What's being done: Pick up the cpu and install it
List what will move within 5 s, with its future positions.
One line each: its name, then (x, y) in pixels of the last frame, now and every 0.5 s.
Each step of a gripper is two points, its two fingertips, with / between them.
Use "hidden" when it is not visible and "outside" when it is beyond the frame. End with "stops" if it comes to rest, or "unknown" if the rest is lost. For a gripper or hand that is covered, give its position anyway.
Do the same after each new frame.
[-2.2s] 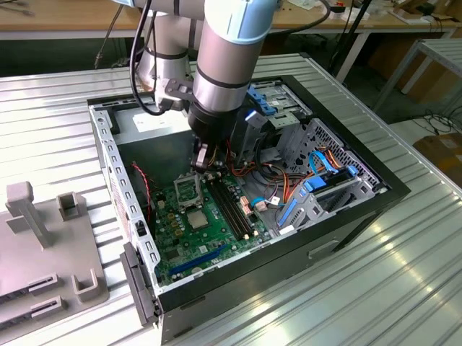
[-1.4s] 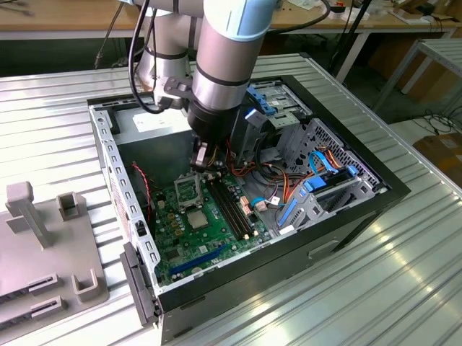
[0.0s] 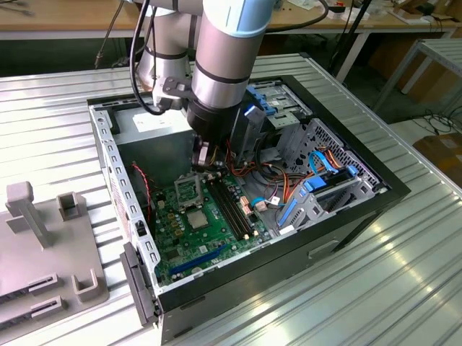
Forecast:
gripper: (199, 169)/(199, 170) (199, 169)/(199, 169) (199, 169)/(199, 169) (199, 170)/(199, 170) (199, 171)/(199, 171) (200, 172)/(200, 172) (200, 172)/(200, 172) (200, 172)/(200, 173) (202, 177)/(202, 177) stops

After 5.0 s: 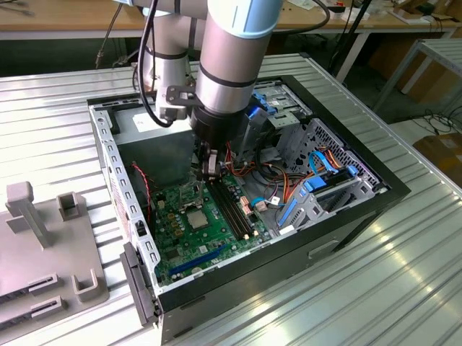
metal CPU socket load plate: (190, 197) (190, 197) (190, 197) (190, 197) (190, 197) (190, 197) (190, 197) (190, 198) (192, 206) (196, 218) (196, 218)

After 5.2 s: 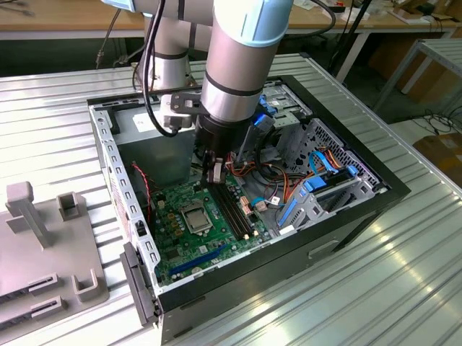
gripper: (207, 185)/(207, 185) (210, 184)/(210, 185) (210, 185)/(210, 185) (208, 189)/(208, 189) (206, 193)/(206, 193) (206, 195)/(206, 195) (207, 195)/(207, 195) (207, 195)/(207, 196) (208, 195)/(208, 195) (215, 190)/(215, 191) (212, 182)/(212, 182)

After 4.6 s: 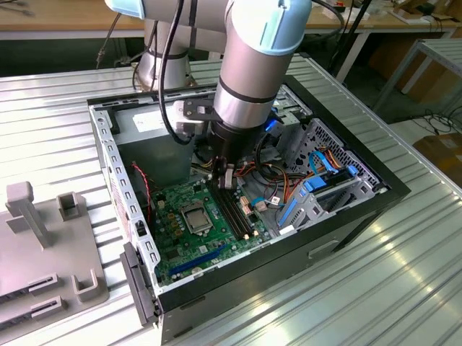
gripper: (215, 188)/(215, 189) (212, 181)/(212, 181) (212, 176)/(212, 177) (211, 172)/(211, 172) (210, 170)/(210, 170) (206, 171)/(206, 172) stops

